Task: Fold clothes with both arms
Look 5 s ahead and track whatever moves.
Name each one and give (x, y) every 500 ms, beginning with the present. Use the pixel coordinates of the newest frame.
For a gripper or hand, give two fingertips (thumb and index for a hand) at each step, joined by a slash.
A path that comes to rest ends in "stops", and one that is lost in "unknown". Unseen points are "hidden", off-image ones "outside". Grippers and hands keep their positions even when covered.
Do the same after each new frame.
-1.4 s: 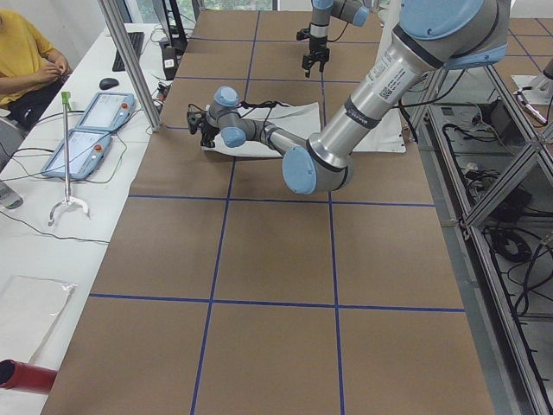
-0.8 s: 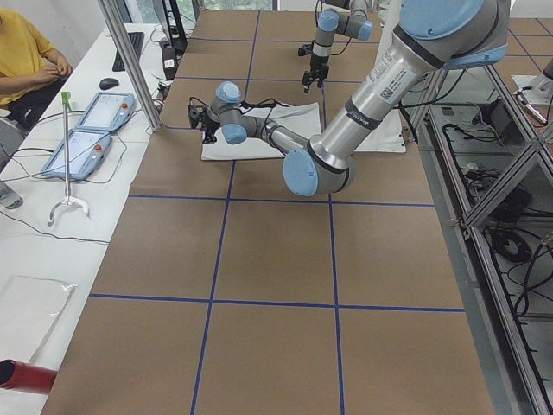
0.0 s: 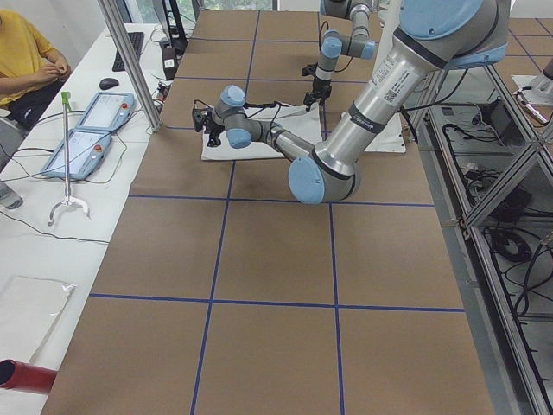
light grey T-shirt with black trim: (262, 132) (262, 132) (262, 132) (262, 132) (262, 132) (265, 132) (268, 131) (269, 131) (269, 131) (272, 129) (276, 127)
robot's left gripper: (209, 146)/(206, 134) (209, 148)/(207, 136) (209, 150)/(207, 138) (210, 152)/(208, 140) (211, 150)/(209, 138) (225, 144)/(222, 132) (279, 142)/(274, 131) (315, 151)/(308, 141) (327, 154)/(321, 145) (327, 151)/(325, 147) (329, 138)/(329, 138)
robot's right gripper: (308, 113)/(321, 107) (306, 116)/(319, 110) (303, 117)/(316, 112) (302, 118)/(313, 114) (307, 117)/(309, 117) (311, 114)/(312, 113) (316, 111)/(317, 111) stops

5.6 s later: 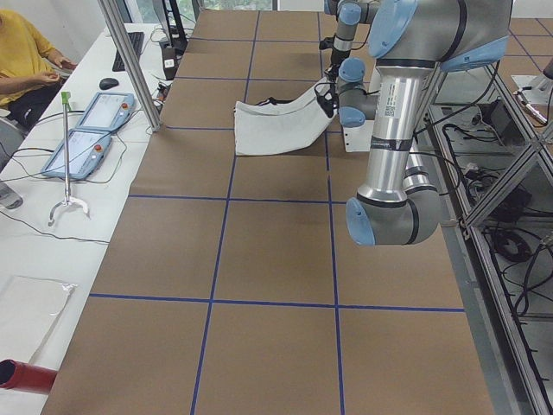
light grey T-shirt with black trim: (281, 125) (276, 127) (272, 128) (267, 128) stops
hand on the left: (54, 73)/(60, 80) (56, 71)/(61, 77) (57, 69)/(62, 75) (57, 69)/(62, 74) (41, 54)/(44, 56) (18, 30)/(17, 28) (5, 18)/(3, 13) (8, 19)/(5, 14) (11, 21)/(7, 16) (25, 34)/(23, 32) (58, 66)/(64, 71)
hand on the right: (67, 67)/(77, 68) (64, 66)/(72, 71) (61, 66)/(67, 73) (60, 66)/(65, 73) (59, 66)/(63, 73) (57, 66)/(61, 73) (56, 66)/(60, 73) (56, 66)/(60, 73) (56, 66)/(60, 73) (57, 66)/(61, 74) (60, 67)/(66, 76)
robot's left gripper: (339, 112)/(339, 112) (323, 105)/(323, 104) (283, 113)/(283, 113) (254, 126)/(254, 126) (222, 147)/(220, 136) (218, 144)/(216, 133) (243, 127)/(243, 127) (264, 123)/(264, 123) (251, 129)/(251, 129) (210, 145)/(210, 145) (199, 150)/(199, 150)
robot's right gripper: (332, 89)/(333, 89) (311, 81)/(313, 80) (280, 87)/(281, 87) (259, 98)/(260, 98) (225, 101)/(234, 97) (215, 86)/(227, 80) (215, 79)/(225, 72) (215, 76)/(225, 70) (218, 76)/(228, 69) (223, 77)/(233, 71) (238, 84)/(247, 78)

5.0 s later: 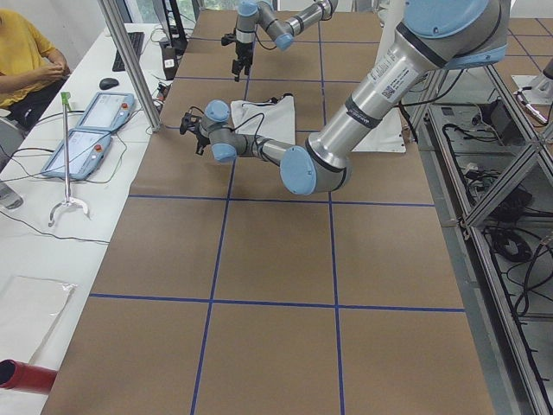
hand on the left: (59, 67)/(64, 72) (59, 68)/(64, 73) (59, 68)/(64, 73) (48, 60)/(51, 62) (25, 42)/(26, 40) (3, 25)/(1, 18) (6, 24)/(2, 18) (11, 25)/(10, 20) (20, 36)/(25, 32) (23, 65)/(27, 65) (25, 93)/(29, 98)
robot's left gripper: (199, 150)/(200, 150) (207, 147)/(207, 147) (212, 144)/(212, 144) (213, 144)/(213, 143) (213, 144)/(213, 144) (215, 153)/(215, 153) (217, 171)/(217, 171) (202, 210)/(203, 209) (187, 252)/(201, 236) (191, 258)/(208, 233) (193, 255)/(211, 231)
robot's right gripper: (238, 84)/(247, 78) (256, 103)/(263, 97) (261, 112)/(264, 110) (244, 117)/(244, 117) (222, 100)/(222, 100) (223, 87)/(223, 87) (233, 59)/(235, 57) (250, 29)/(251, 27) (265, 12)/(265, 6) stops

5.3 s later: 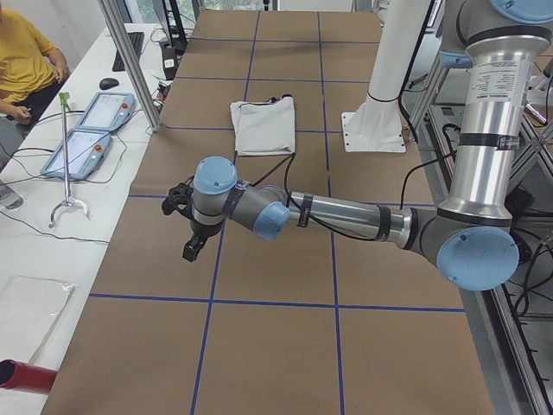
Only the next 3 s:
hand on the left: (26, 109)/(30, 117) (29, 112)/(35, 120) outside outside outside outside (64, 89)/(72, 87)
robot's left gripper: (193, 257)/(211, 233) (196, 261)/(214, 236) (204, 269)/(220, 243) (205, 274)/(221, 248) (209, 277)/(223, 251) (210, 277)/(224, 251) (208, 273)/(222, 247)

